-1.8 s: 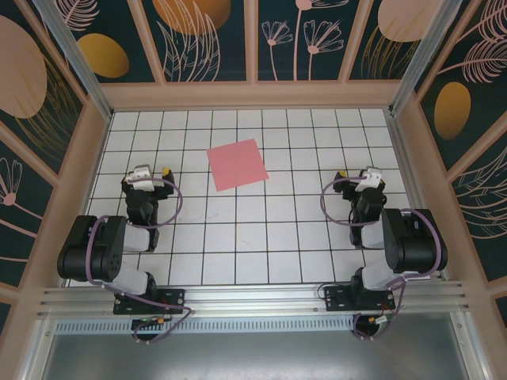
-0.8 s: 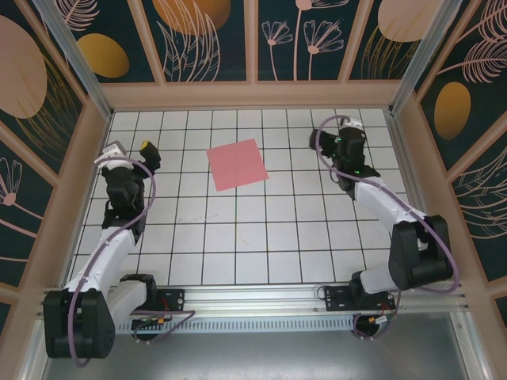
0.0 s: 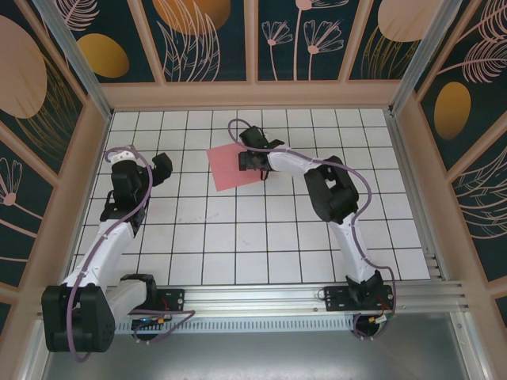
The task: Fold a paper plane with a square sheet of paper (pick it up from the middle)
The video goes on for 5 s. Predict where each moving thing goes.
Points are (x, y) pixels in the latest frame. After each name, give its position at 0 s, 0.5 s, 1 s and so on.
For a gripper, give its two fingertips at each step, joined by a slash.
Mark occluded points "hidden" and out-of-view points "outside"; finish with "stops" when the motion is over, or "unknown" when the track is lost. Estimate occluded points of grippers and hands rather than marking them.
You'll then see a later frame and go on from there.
pink paper sheet: (238, 165) (241, 169) (257, 198) (257, 202) (258, 211) (261, 223) (260, 223) (255, 222) (251, 221) (247, 216) (249, 212)
robot's left gripper: (138, 169)/(162, 157) (139, 171)/(163, 159) (140, 172)/(164, 159) (141, 173)/(165, 161) (141, 174)/(165, 161) (144, 177)/(166, 163) (148, 180)/(169, 166) (149, 182)/(170, 167) (150, 183)/(171, 168) (165, 194)/(182, 179) (174, 195)/(188, 181)
robot's right gripper: (247, 163)/(271, 162) (253, 173)/(277, 169) (266, 202)/(291, 194) (234, 186)/(250, 185) (224, 206)/(239, 202) (233, 211)/(256, 206) (244, 219)/(271, 214) (248, 222)/(273, 217) (253, 220)/(270, 216) (238, 205)/(244, 206) (248, 208)/(259, 209)

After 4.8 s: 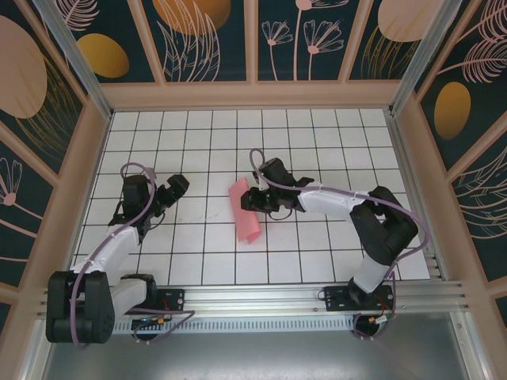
pink paper sheet: (245, 211) (256, 213) (260, 213) stops
robot's left gripper: (170, 196)/(185, 181) (181, 196)/(196, 183) (193, 199)/(207, 186) (204, 200)/(217, 188) (221, 198)/(233, 190) (234, 199)/(242, 193) (239, 200)/(244, 196) (245, 200)/(249, 198) (249, 200)/(252, 198) (249, 203)/(251, 201) (249, 204)/(251, 203)
robot's right gripper: (243, 205)/(250, 206) (254, 207)/(270, 207) (259, 209)/(275, 208) (263, 209)/(277, 208) (264, 210)/(277, 209) stops

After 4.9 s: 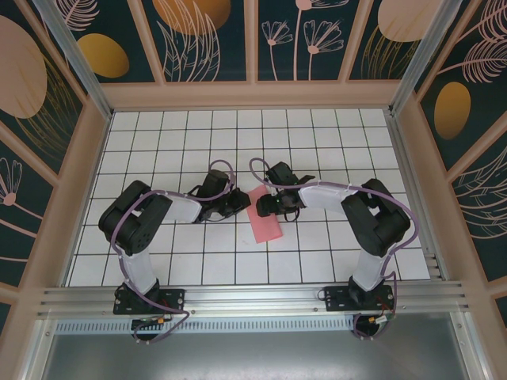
robot's right gripper: (262, 213)/(278, 211) (262, 212)/(277, 209) (262, 202)/(275, 202) (261, 208)/(264, 208) (270, 216)/(273, 216) (278, 225)/(281, 225) (272, 221)/(274, 221) (280, 235)/(282, 236) (269, 203)/(270, 203) (261, 197)/(262, 197) (272, 194)/(272, 194)

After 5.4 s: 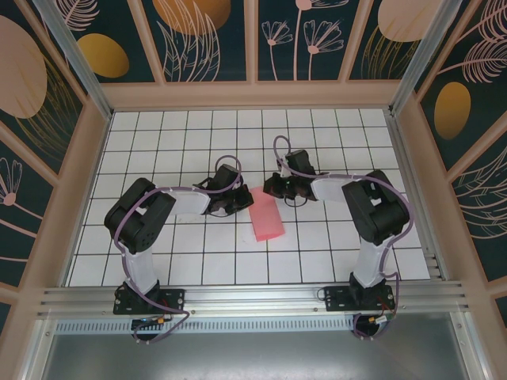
pink paper sheet: (265, 213) (266, 213) (266, 213) (266, 213) (264, 212) (262, 212) (253, 208) (244, 204) (238, 201) (247, 206) (255, 209)
robot's left gripper: (250, 203)/(250, 203) (249, 204)/(250, 204) (249, 204)/(250, 204) (249, 204)/(250, 203) (250, 203)/(250, 203) (249, 202)/(251, 201) (233, 193)/(240, 190) (205, 210)/(216, 204) (202, 206)/(216, 197) (216, 205)/(227, 199) (236, 208)/(240, 206)
robot's right gripper: (264, 189)/(264, 189) (266, 189)/(266, 189) (272, 185)/(272, 185) (270, 205)/(270, 206) (275, 214)/(275, 214) (277, 225)/(277, 225) (270, 228)/(270, 228) (241, 220)/(241, 220) (241, 187)/(242, 187) (252, 189)/(252, 190) (270, 207)/(270, 207)

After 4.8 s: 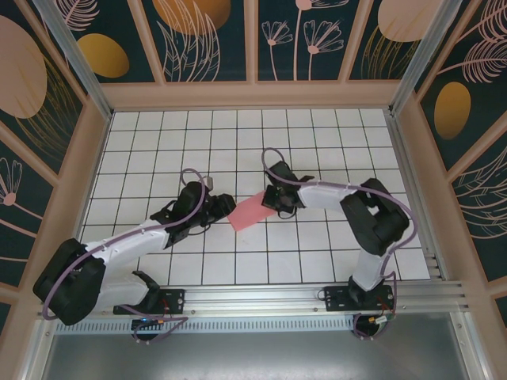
pink paper sheet: (253, 210) (257, 209) (256, 209) (256, 210) (256, 210) (255, 211) (255, 211) (255, 211) (257, 211) (261, 211) (264, 211)
robot's left gripper: (227, 207)/(234, 202) (244, 214)/(244, 214) (251, 216)/(252, 216) (252, 221)/(252, 220) (249, 224)/(250, 224) (249, 225)/(249, 225) (248, 225)/(248, 225) (248, 225)/(248, 225) (248, 224)/(248, 224) (255, 211)/(256, 211) (267, 218)/(268, 217)
robot's right gripper: (270, 203)/(270, 203) (264, 214)/(265, 214) (260, 217)/(261, 217) (260, 219)/(260, 220) (260, 220)/(260, 220) (259, 219)/(259, 219) (267, 213)/(267, 213) (281, 203)/(281, 203) (273, 203)/(273, 204) (272, 210)/(272, 210) (282, 213)/(282, 214)

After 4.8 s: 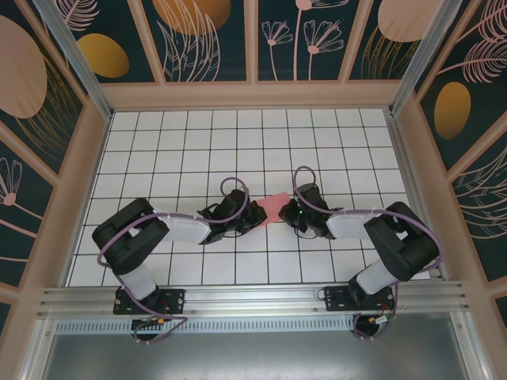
pink paper sheet: (264, 211) (264, 211) (264, 211) (264, 211) (265, 211) (266, 210) (254, 202) (249, 200) (249, 202) stops
robot's left gripper: (265, 215)/(265, 214) (268, 219)/(269, 219) (259, 222)/(260, 221) (249, 224)/(250, 224) (239, 227)/(239, 227) (219, 198)/(230, 191) (206, 197)/(229, 186) (193, 196)/(215, 183) (183, 201)/(205, 186) (189, 202)/(211, 189) (211, 207)/(227, 197)
robot's right gripper: (281, 214)/(282, 214) (282, 213)/(282, 214) (282, 214)/(283, 214) (283, 214)/(283, 214) (285, 213)/(286, 213) (281, 194)/(287, 197) (275, 193)/(283, 196) (250, 184)/(257, 185) (226, 208)/(233, 207) (245, 224)/(252, 222) (250, 195)/(262, 197)

